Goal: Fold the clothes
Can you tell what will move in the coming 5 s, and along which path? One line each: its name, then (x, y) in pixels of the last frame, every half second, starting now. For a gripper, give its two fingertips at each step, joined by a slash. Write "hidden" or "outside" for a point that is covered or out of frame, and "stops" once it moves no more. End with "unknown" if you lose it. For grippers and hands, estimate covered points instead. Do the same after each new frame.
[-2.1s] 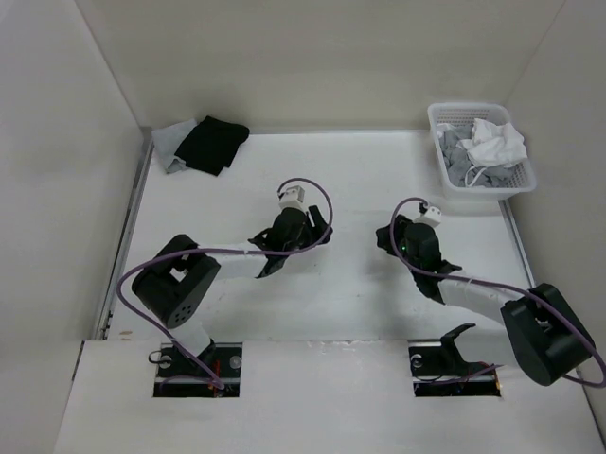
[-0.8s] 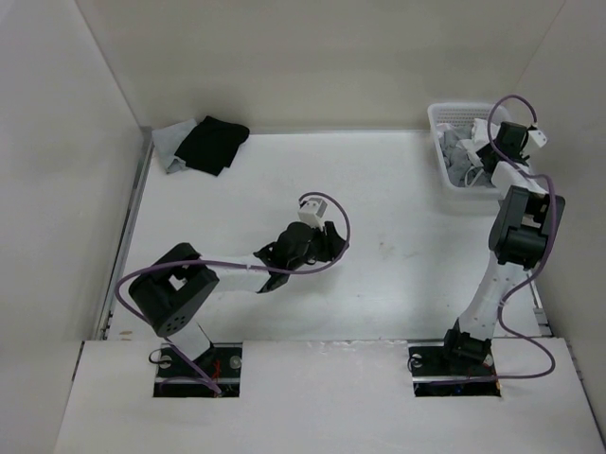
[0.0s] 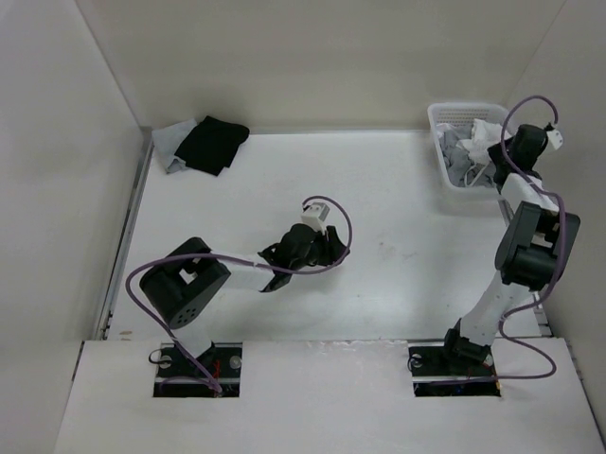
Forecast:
white tank top: (493, 145) (429, 179) (356, 226) (343, 245) (333, 259) (335, 258) (342, 256) (343, 254) (339, 253) (335, 251) (330, 250)
robot's left gripper: (338, 247)/(348, 249) (314, 229)/(324, 229) (254, 203)/(263, 198) (272, 236)/(275, 235) (293, 256)/(298, 256) (288, 257)/(293, 256) (296, 265)/(306, 266) (324, 276)/(337, 283) (333, 286)/(335, 288) (302, 222)/(304, 223) (275, 170)/(283, 166)
robot's right gripper: (497, 146)/(497, 146) (450, 129)/(450, 129) (373, 179)/(374, 179) (359, 221)/(359, 221) (327, 253)/(339, 252) (325, 244)/(335, 243) (345, 240)/(345, 240) (383, 225)/(383, 225) (381, 223)/(381, 223) (391, 232)/(391, 232) (389, 250)/(389, 250)

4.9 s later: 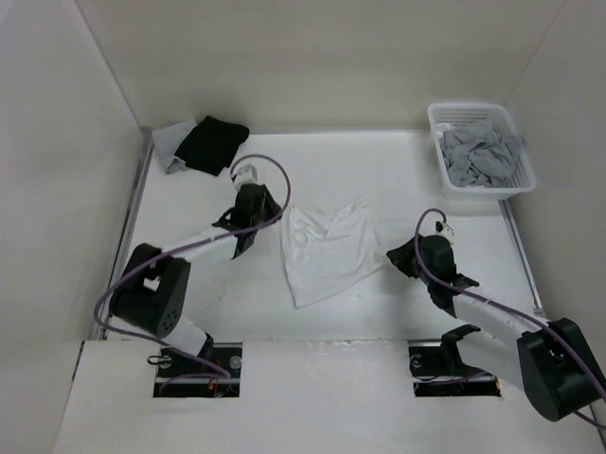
white tank top: (330, 250) (330, 250) (330, 250) (327, 250) (319, 250) (315, 251) (314, 247) (310, 229) (309, 212) (311, 189) (314, 165)
robot's left gripper: (274, 209)/(280, 207) (282, 282)/(296, 279) (291, 294)/(301, 292) (296, 301)/(299, 301) (262, 280)/(264, 279) (260, 277)/(262, 276) (262, 274)/(264, 273) (262, 266)/(263, 265) (224, 163)/(226, 162) (236, 137)/(238, 136) (238, 114)/(239, 113)
robot's right gripper: (389, 252)/(391, 254) (394, 249)/(401, 254) (394, 249)/(401, 254) (394, 249)/(401, 253) (382, 259)/(389, 263) (371, 276)/(377, 279) (372, 281)/(376, 284) (373, 275)/(373, 275) (407, 188)/(407, 188) (390, 150)/(390, 150) (398, 116)/(398, 116)

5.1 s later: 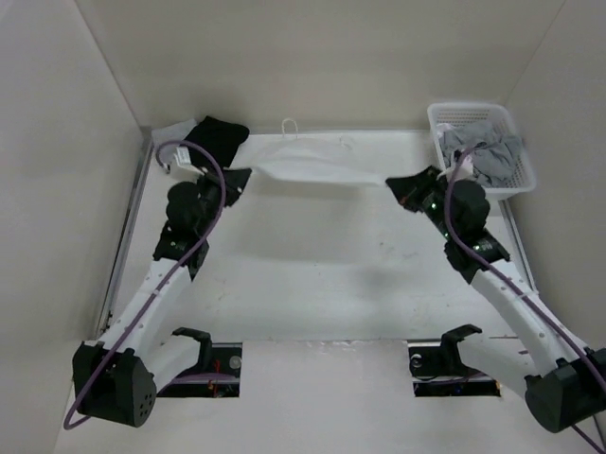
white tank top: (314, 163) (314, 232) (312, 228) (318, 214) (318, 214) (318, 214) (318, 214) (319, 219) (320, 228) (313, 259) (307, 251)
robot's left gripper: (247, 171)/(249, 169) (250, 264)/(251, 262) (253, 185)/(255, 183) (251, 199)/(258, 190) (256, 235)/(263, 228) (258, 232)/(261, 230) (259, 232)/(260, 230) (258, 223)/(259, 222) (258, 219)/(259, 218) (247, 212)/(248, 211) (248, 215)/(250, 214)
robot's right gripper: (388, 179)/(388, 179) (370, 277)/(370, 277) (381, 203)/(381, 203) (374, 196)/(381, 202) (373, 240)/(377, 243) (370, 244)/(376, 248) (373, 243)/(373, 243) (377, 237)/(377, 237) (383, 237)/(383, 237) (386, 245)/(386, 245) (381, 222)/(381, 222)

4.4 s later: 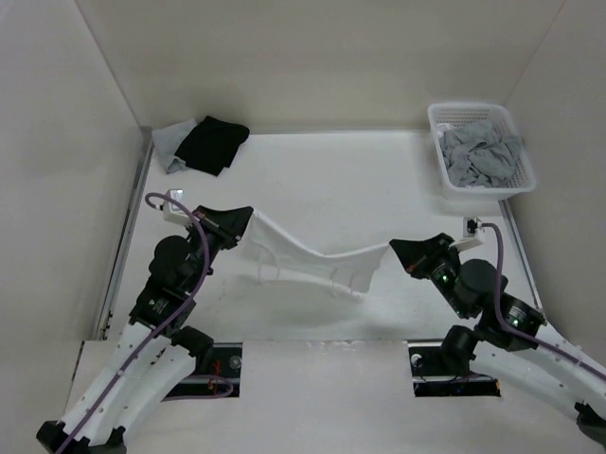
white tank top: (314, 260) (308, 252) (301, 244) (299, 242) (299, 242) (300, 241) (302, 241) (303, 248) (304, 257) stops
robot's left gripper: (250, 207)/(251, 207) (245, 216)/(246, 215) (255, 194)/(257, 193) (251, 195)/(252, 194) (252, 194)/(254, 192) (253, 198)/(255, 196) (249, 203)/(250, 201) (242, 230)/(243, 228) (231, 254)/(232, 252) (251, 245)/(255, 242) (280, 245)/(285, 243)
robot's right gripper: (391, 239)/(391, 239) (380, 233)/(380, 233) (373, 204)/(373, 204) (357, 211)/(364, 215) (358, 216)/(360, 217) (358, 205)/(358, 205) (366, 211)/(366, 211) (356, 249)/(356, 249) (361, 277)/(361, 277) (361, 267)/(367, 270) (362, 267)/(365, 268)

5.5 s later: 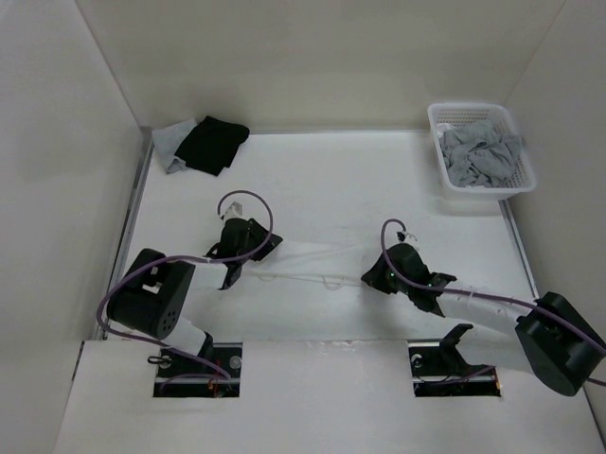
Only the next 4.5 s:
robot's left gripper: (277, 241)/(281, 238) (277, 238)/(280, 234) (277, 235)/(280, 232) (279, 226)/(282, 223) (281, 225)/(285, 222) (279, 226)/(283, 223) (256, 218)/(260, 214) (252, 219)/(257, 214) (239, 233)/(249, 224) (240, 239)/(253, 230)
robot's right gripper: (363, 277)/(364, 278) (360, 275)/(360, 275) (359, 284)/(367, 286) (353, 265)/(362, 270) (361, 266)/(361, 266) (352, 238)/(352, 238) (275, 246)/(286, 245) (321, 241)/(321, 241) (390, 216)/(404, 223) (388, 220)/(402, 228)

